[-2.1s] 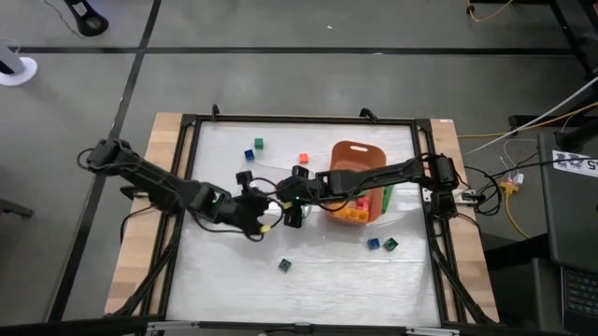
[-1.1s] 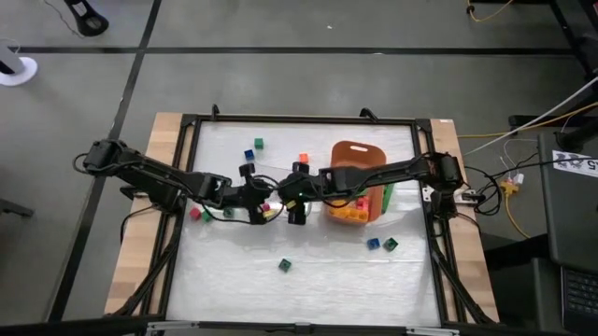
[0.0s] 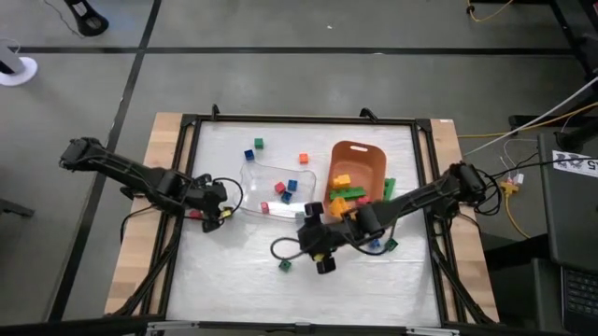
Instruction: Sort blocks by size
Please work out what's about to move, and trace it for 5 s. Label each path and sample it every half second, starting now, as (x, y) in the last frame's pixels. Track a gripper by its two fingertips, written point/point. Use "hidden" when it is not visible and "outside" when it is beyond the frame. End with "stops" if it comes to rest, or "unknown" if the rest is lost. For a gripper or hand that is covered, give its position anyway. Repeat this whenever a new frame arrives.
green cube: (228, 213) (228, 213) (228, 213) (228, 213) (228, 213) (229, 215) (230, 216) (238, 234) (251, 218) (266, 195) (272, 185)
robot's left gripper: (223, 201)/(225, 212) (227, 203)/(228, 216) (225, 206)/(226, 216) (231, 211)/(231, 216) (230, 206)/(232, 218) (233, 203)/(236, 217) (236, 207)/(237, 215) (235, 230)/(235, 236) (266, 226)/(263, 234) (264, 187)/(267, 198) (264, 210)/(263, 223)
robot's right gripper: (300, 247)/(298, 231) (303, 257)/(300, 242) (303, 257)/(300, 241) (302, 261)/(299, 246) (303, 264)/(300, 249) (303, 264)/(300, 249) (303, 264)/(300, 249) (303, 267)/(300, 252) (298, 271)/(293, 257) (297, 272)/(293, 258) (289, 277)/(284, 263)

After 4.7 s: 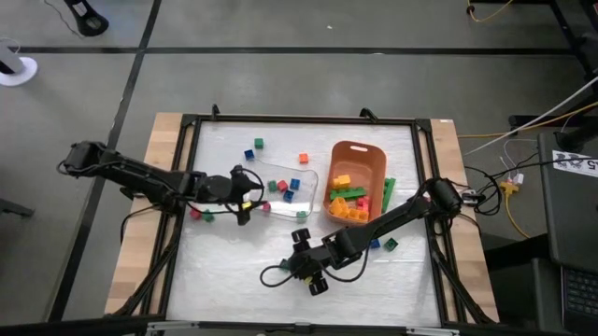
robot's left gripper: (265, 188)/(267, 202) (261, 221)/(259, 234) (257, 230)/(254, 244) (257, 231)/(254, 244) (255, 229)/(251, 242) (229, 219)/(228, 233) (212, 218)/(213, 231) (205, 208)/(211, 220) (206, 206)/(213, 217) (206, 214)/(211, 223) (216, 233)/(218, 239)
robot's right gripper: (295, 273)/(291, 259) (289, 279)/(282, 266) (286, 272)/(279, 260) (290, 273)/(283, 262) (287, 271)/(282, 263) (280, 238)/(275, 229) (281, 191)/(278, 179) (283, 196)/(280, 180) (290, 215)/(284, 200) (302, 229)/(296, 214) (323, 234)/(319, 218)

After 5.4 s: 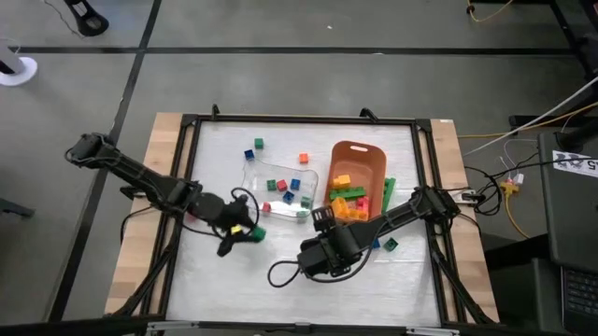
green cube: (257, 233) (273, 213) (282, 202) stops
blue cube: (374, 244) hidden hidden (374, 244) hidden hidden hidden hidden hidden hidden (298, 232)
robot's left gripper: (261, 233)/(259, 241) (271, 184)/(272, 194) (269, 179)/(271, 193) (269, 179)/(271, 192) (269, 180)/(271, 192) (269, 180)/(271, 192) (269, 180)/(271, 193) (268, 180)/(271, 193) (268, 180)/(270, 193) (261, 185)/(262, 198) (230, 196)/(231, 208)
robot's right gripper: (327, 245)/(322, 228) (336, 235)/(334, 217) (372, 250)/(377, 232) (378, 260)/(386, 245) (374, 250)/(380, 236) (373, 250)/(375, 235) (371, 263)/(373, 248) (364, 266)/(367, 250) (368, 265)/(370, 250) (351, 273)/(352, 265) (295, 238)/(296, 227)

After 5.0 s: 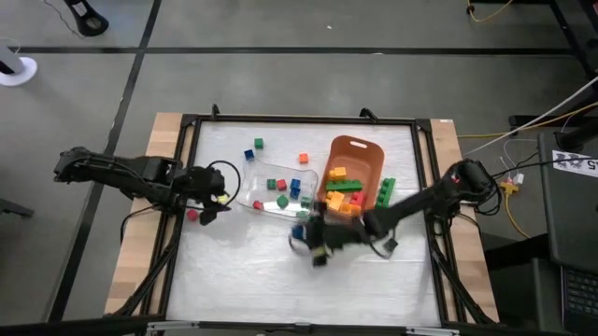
green cube: (282, 202) (282, 202) (281, 203) (281, 203) (281, 203) (281, 203) (281, 203) (284, 213) stops
blue cube: (298, 232) (292, 196) (293, 211) (293, 211) (293, 211) (293, 211) (292, 211) (294, 222) stops
blue cube: (295, 184) hidden (295, 184) (295, 184) (295, 184) (295, 184) (295, 184) (300, 193) stops
blue cube: (294, 193) hidden (294, 193) (294, 193) (294, 193) (294, 193) (294, 193) (299, 203) stops
green cube: (301, 216) hidden hidden hidden hidden hidden (301, 216) (304, 226) stops
robot's left gripper: (230, 196)/(231, 208) (205, 208)/(209, 217) (205, 218)/(207, 226) (193, 221)/(192, 228) (202, 217)/(200, 228) (199, 204)/(199, 216) (198, 208)/(205, 218) (198, 209)/(204, 218) (198, 209)/(200, 221) (196, 202)/(194, 214) (192, 203)/(188, 214)
robot's right gripper: (295, 238)/(296, 227) (287, 197)/(289, 184) (285, 196)/(288, 181) (286, 196)/(288, 181) (286, 197)/(289, 182) (289, 209)/(288, 194) (297, 213)/(296, 198) (300, 229)/(297, 214) (298, 224)/(296, 208) stops

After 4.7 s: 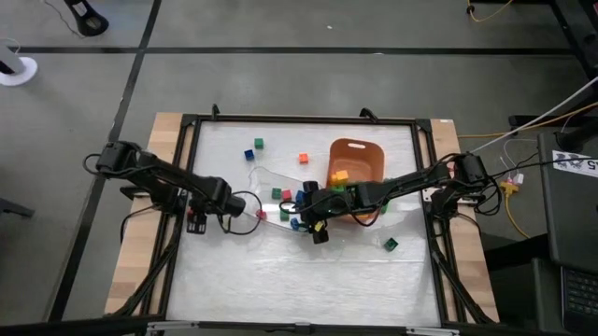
robot's left gripper: (196, 203)/(193, 215) (189, 201)/(186, 213) (201, 215)/(198, 227) (205, 217)/(203, 229) (206, 217)/(205, 228) (200, 213)/(199, 224) (206, 213)/(205, 225) (209, 214)/(207, 226) (213, 218)/(212, 227) (215, 222)/(215, 229) (261, 224)/(259, 232)
robot's right gripper: (295, 224)/(293, 208) (295, 225)/(293, 209) (295, 224)/(292, 208) (295, 224)/(292, 209) (292, 223)/(289, 207) (292, 222)/(288, 206) (294, 223)/(290, 206) (294, 223)/(290, 206) (297, 221)/(293, 205) (311, 211)/(308, 194) (330, 205)/(328, 188)

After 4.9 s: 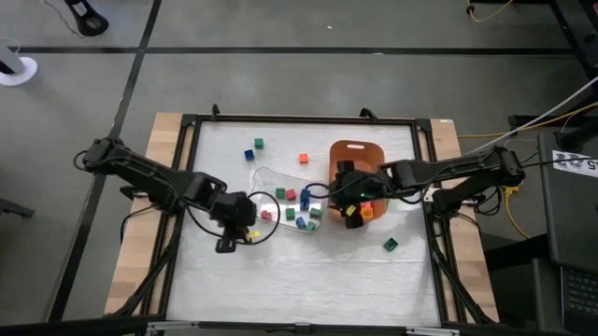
blue cube: (249, 155) (249, 155) (249, 155) (249, 155) (249, 155) (249, 155) (249, 155) hidden hidden (292, 222) (292, 222)
robot's left gripper: (245, 230)/(244, 237) (285, 198)/(284, 210) (263, 145)/(268, 156) (247, 149)/(249, 159) (251, 151)/(253, 161) (247, 151)/(250, 161) (248, 153)/(250, 159) (246, 155)/(248, 161) (268, 183)/(268, 191) (275, 199)/(274, 208) (273, 145)/(275, 154)
robot's right gripper: (329, 206)/(326, 189) (332, 205)/(330, 188) (333, 205)/(332, 188) (333, 205)/(332, 188) (333, 206)/(331, 189) (330, 204)/(330, 187) (316, 182)/(318, 166) (304, 151)/(309, 138) (300, 147)/(308, 137) (300, 147)/(307, 137) (313, 146)/(319, 132)

